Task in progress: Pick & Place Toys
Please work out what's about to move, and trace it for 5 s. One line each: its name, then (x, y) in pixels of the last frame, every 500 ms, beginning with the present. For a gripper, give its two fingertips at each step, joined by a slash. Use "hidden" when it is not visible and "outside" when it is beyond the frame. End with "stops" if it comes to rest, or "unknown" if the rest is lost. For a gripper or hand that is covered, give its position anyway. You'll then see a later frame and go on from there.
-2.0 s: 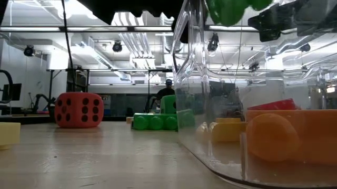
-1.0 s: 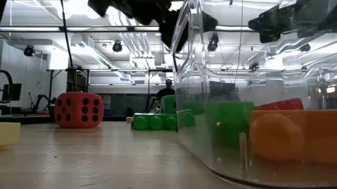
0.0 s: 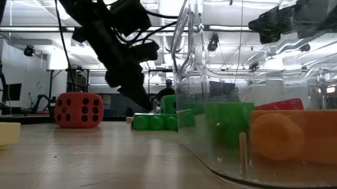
long green block: (163, 122) (161, 121) (166, 105) (183, 68) (199, 32) (205, 1) (234, 9) (263, 63) (274, 84) stops
robot's left gripper: (151, 109)/(151, 112) (145, 123)/(145, 128) (142, 118)/(142, 119) (149, 95)/(149, 95) (181, 40)/(180, 36) (201, 5)/outside (223, 15)/(222, 6) (221, 29)/(217, 2) (118, 74)/(86, 52) (38, 102)/outside (26, 115)/outside
robot's right gripper: (261, 22)/(250, 26) (261, 22)/(250, 26) (261, 23)/(250, 27) (261, 23)/(250, 27) (262, 26)/(251, 31) outside outside/(270, 5) (280, 8)/(269, 14) (280, 8)/(268, 15) (278, 10)/(267, 16) (277, 11)/(266, 17)

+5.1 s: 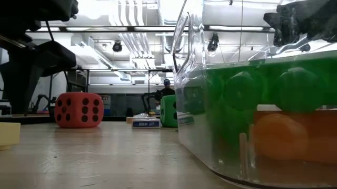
pale yellow block: (5, 135) (5, 135) (8, 135) (46, 106) (132, 32) (189, 5) (205, 7) (214, 13) (222, 19) (223, 18) (227, 20)
robot's left gripper: (20, 115)/outside (20, 141)/outside (8, 149)/outside (39, 134)/(6, 137) (144, 50)/(132, 39) (201, 2)/outside (224, 35)/(217, 10) (223, 42)/(215, 13) (230, 34)/(228, 10) (229, 30)/(228, 22) (233, 34)/(236, 15)
robot's right gripper: (277, 11)/(266, 17) (275, 13)/(265, 19) (275, 13)/(265, 19) (275, 13)/(265, 19) (274, 17)/(264, 22) (274, 16)/(264, 22) (274, 16)/(264, 22) (274, 17)/(264, 22) (274, 17)/(264, 22) (273, 19)/(263, 24) (272, 20)/(262, 25)

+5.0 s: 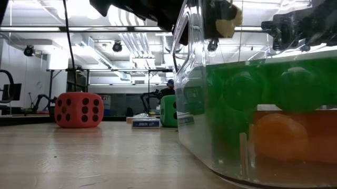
pale yellow block: (227, 20) (246, 25) (242, 26) (235, 45) (227, 67) hidden hidden hidden hidden hidden hidden
robot's left gripper: (233, 34)/(236, 15) (250, 35)/(264, 9) (242, 36)/(261, 17) (246, 33)/(264, 10) (245, 35)/(262, 13) (206, 55)/(212, 49) (163, 96)/(153, 107) (172, 108)/(154, 122) (173, 122)/(153, 135) (156, 133)/(140, 138) (158, 129)/(152, 131)
robot's right gripper: (272, 20)/(262, 25) (269, 24)/(260, 28) (265, 27)/(256, 31) (256, 17)/(246, 23) (236, 32)/(228, 35) outside outside/(276, 5) (286, 2)/(274, 10) (285, 2)/(272, 9) (284, 3)/(272, 11) (284, 4)/(272, 12)

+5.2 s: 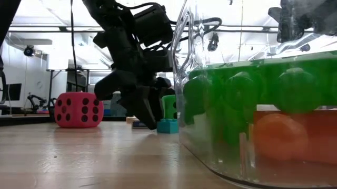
teal block: (167, 126) (166, 126) (165, 126) (162, 93) (197, 20) (227, 41) (231, 52) (236, 42) (236, 40) (234, 38) (232, 36)
robot's left gripper: (163, 125)/(154, 129) (178, 125)/(163, 133) (168, 131)/(164, 134) (160, 103)/(157, 105) (194, 12)/(192, 1) (234, 50)/(232, 42) (234, 62)/(227, 44) (238, 53)/(233, 35) (239, 47)/(234, 31) (230, 47)/(229, 56) (237, 29)/(232, 45)
robot's right gripper: (284, 4)/(272, 12) (284, 4)/(272, 12) (284, 5)/(271, 13) (283, 7)/(271, 14) (283, 6)/(271, 13) (282, 8)/(270, 14) (282, 8)/(270, 15) (282, 9)/(270, 16) (282, 10)/(270, 16) stops

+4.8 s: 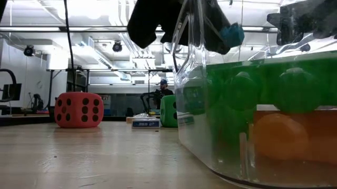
green foam die: (177, 111) (177, 111) (177, 111) (177, 111) (177, 111) (177, 111) (177, 111) (183, 111) stops
robot's left gripper: (233, 35)/(227, 51) (238, 27)/(234, 39) (207, 56)/(204, 64) (175, 62)/(173, 62) (157, 67)/(157, 66) (157, 87)/(155, 87) (179, 109)/(177, 114) (190, 122)/(187, 129) (185, 128)/(183, 131) (180, 99)/(179, 100) (190, 31)/(188, 23)
robot's right gripper: (282, 12)/(270, 18) (282, 12)/(270, 18) (282, 13)/(270, 19) (262, 41)/(257, 45) (247, 42)/(242, 46) (234, 29)/(221, 38) outside/(229, 4) (277, 1)/(254, 17) (274, 19)/(252, 32) (276, 12)/(253, 26) outside/(259, 15)

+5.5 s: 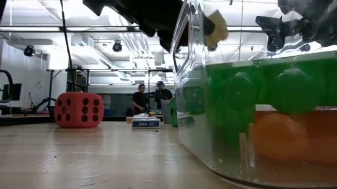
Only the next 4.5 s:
robot's left gripper: (214, 42)/(212, 33) (220, 42)/(209, 19) (203, 67)/(205, 64) (197, 46)/(199, 42) (163, 58)/(166, 55) (160, 60)/(163, 58) stops
robot's right gripper: (278, 5)/(257, 19) (278, 8)/(257, 22) (275, 15)/(255, 28) (254, 51)/(242, 60) (247, 66)/(237, 73) (242, 91)/(230, 95) (227, 111)/(217, 111) (227, 110)/(219, 106) (231, 113)/(223, 109) (232, 113)/(231, 112)

